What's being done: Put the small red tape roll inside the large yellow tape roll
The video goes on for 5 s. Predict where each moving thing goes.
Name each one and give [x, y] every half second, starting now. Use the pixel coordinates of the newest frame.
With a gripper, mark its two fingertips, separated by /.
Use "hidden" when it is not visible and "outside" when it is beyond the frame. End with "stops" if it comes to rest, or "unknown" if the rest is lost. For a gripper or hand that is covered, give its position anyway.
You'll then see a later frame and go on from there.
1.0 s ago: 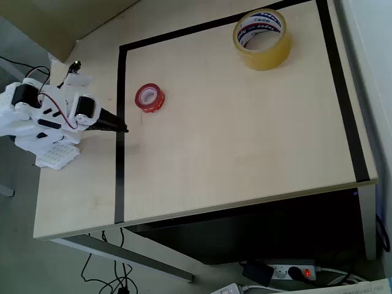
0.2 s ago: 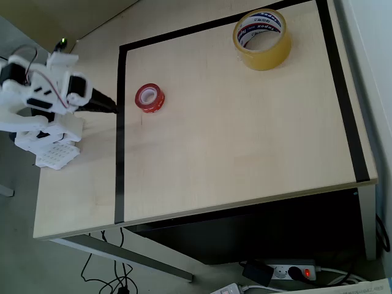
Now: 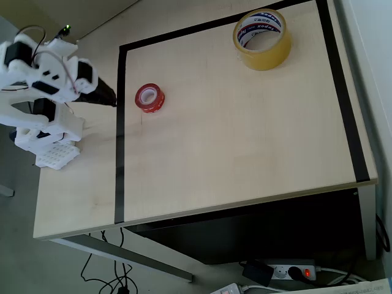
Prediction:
small red tape roll: [150, 98] [150, 98] [150, 98] [150, 98] [147, 102] [156, 72] [177, 31] [211, 5] [237, 22] [250, 26] [262, 31]
gripper: [116, 103]/[116, 103] [116, 105]/[131, 90] [116, 111]/[135, 93] [127, 117]/[146, 100] [138, 115]/[142, 111] [154, 96]/[157, 91] [178, 45]/[181, 39] [214, 3]/outside [238, 45]/[241, 39] [240, 51]/[244, 45] [239, 39]/[244, 28]

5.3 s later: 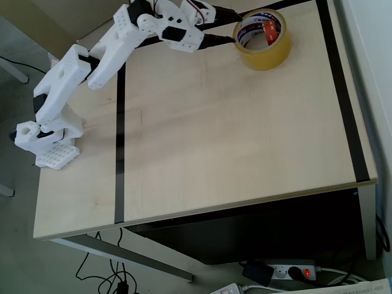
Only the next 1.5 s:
gripper: [235, 39]/[242, 23] [188, 71]/[188, 71] [130, 57]/[130, 57] [111, 94]/[111, 94]

